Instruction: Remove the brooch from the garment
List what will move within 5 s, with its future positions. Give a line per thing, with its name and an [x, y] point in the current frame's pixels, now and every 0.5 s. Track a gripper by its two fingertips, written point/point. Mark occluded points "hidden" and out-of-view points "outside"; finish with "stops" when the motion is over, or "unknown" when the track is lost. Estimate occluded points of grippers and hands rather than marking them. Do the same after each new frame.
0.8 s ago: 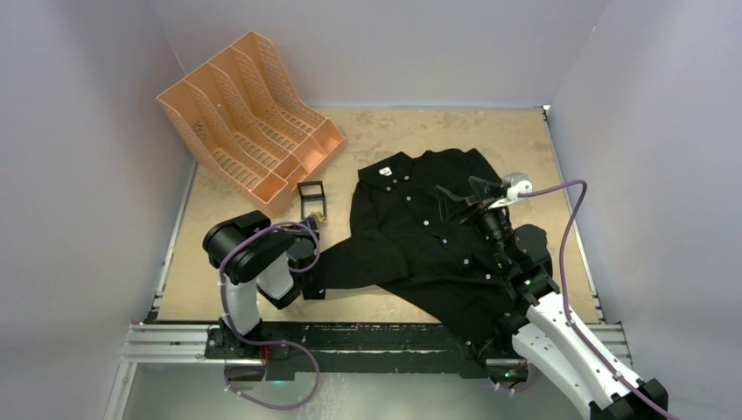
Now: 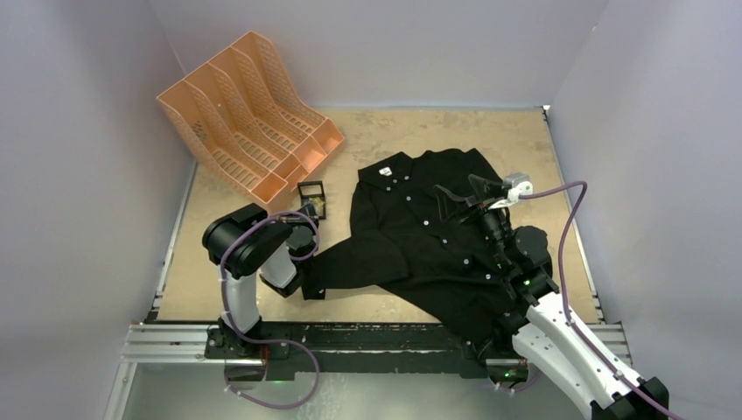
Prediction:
robot's left gripper: [310, 200]/[310, 200] [307, 203]/[308, 203] [309, 202]/[309, 202] [308, 203]/[308, 202] [308, 203]/[308, 203] [308, 206]/[308, 202] [305, 211]/[306, 203] [299, 210]/[300, 200] [282, 201]/[280, 188] [218, 197]/[233, 183] [160, 222]/[196, 216]
robot's right gripper: [437, 185]/[468, 175] [435, 186]/[466, 175] [434, 187]/[465, 175] [434, 187]/[465, 175] [434, 187]/[465, 175] [435, 187]/[466, 175] [436, 188]/[467, 175] [437, 189]/[468, 175] [439, 189]/[471, 177] [464, 179]/[500, 174] [508, 190]/[550, 192]

